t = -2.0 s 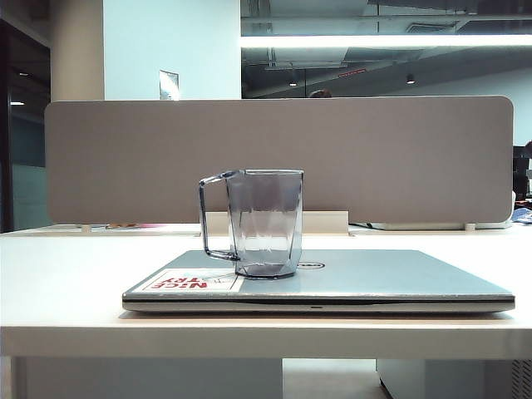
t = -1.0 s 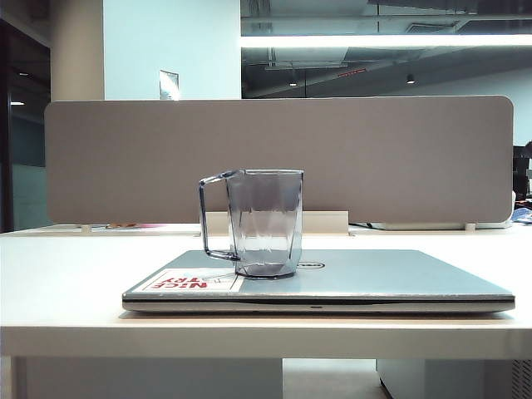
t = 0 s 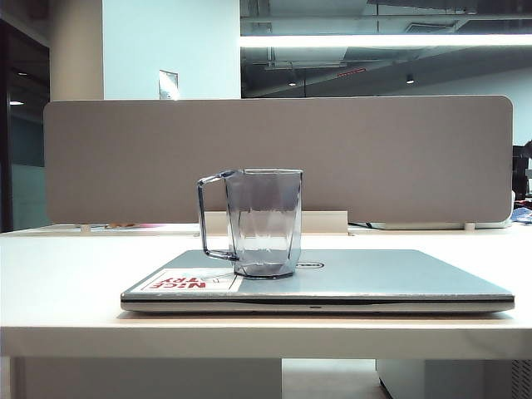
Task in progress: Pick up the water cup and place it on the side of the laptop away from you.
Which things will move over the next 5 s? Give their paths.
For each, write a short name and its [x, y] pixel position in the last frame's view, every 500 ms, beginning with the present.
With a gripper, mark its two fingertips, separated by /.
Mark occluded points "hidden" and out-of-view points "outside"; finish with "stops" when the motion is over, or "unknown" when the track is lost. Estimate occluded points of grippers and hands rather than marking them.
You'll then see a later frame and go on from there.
robot's left gripper: outside outside [65, 90]/[65, 89] [227, 175]/[228, 175] [308, 186]/[309, 186] [316, 197]/[317, 197] [308, 183]/[309, 183] [353, 162]/[354, 162] [276, 83]/[277, 83] [164, 136]/[177, 118] [170, 226]/[173, 219]

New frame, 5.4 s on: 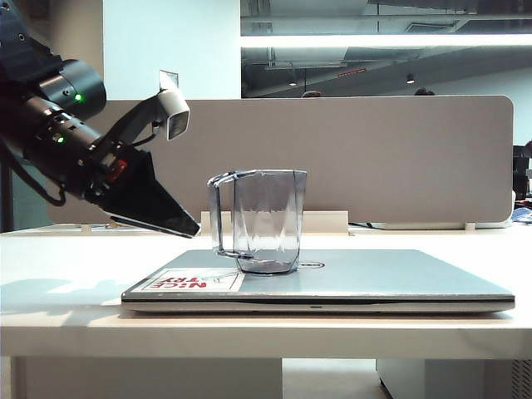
robot's left gripper: [193, 233]/[196, 230] [204, 220]/[206, 215] [212, 206]/[211, 199] [220, 204]/[220, 195] [242, 216]/[243, 208] [238, 224]/[239, 221] [242, 217]/[243, 214] [261, 225]/[262, 223] [257, 230]/[259, 228] [248, 233]/[255, 232] [255, 230]/[266, 220]

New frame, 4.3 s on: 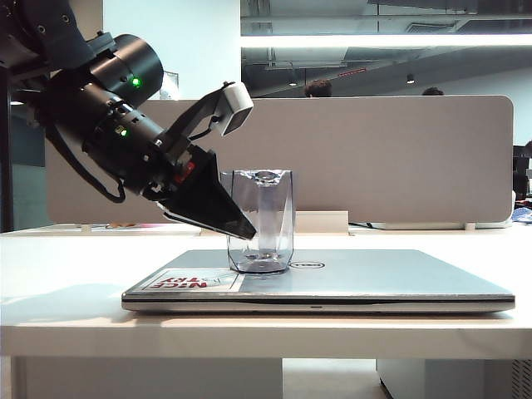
clear cup with handle: [259, 221] [263, 221] [266, 220] [266, 220] [263, 216] [264, 166] [281, 161] [274, 198] [269, 216] [270, 219] [273, 221]
robot's left gripper: [249, 233]/[253, 233] [248, 234]/[258, 230] [268, 231]/[280, 223] [288, 218]/[300, 215] [296, 205]/[298, 205] [288, 144]/[290, 143] [322, 145]/[324, 145] [313, 186]/[315, 186] [304, 214]/[306, 214] [307, 213]/[309, 213] [307, 214]/[317, 213]

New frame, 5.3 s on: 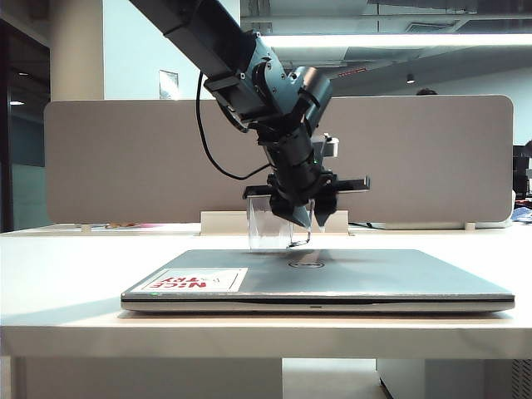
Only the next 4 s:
robot's left gripper: [311, 227]/[322, 228] [310, 191]/[313, 192] [254, 29]/[256, 29] [117, 45]/[119, 45] [28, 72]/[30, 72] outside outside outside outside

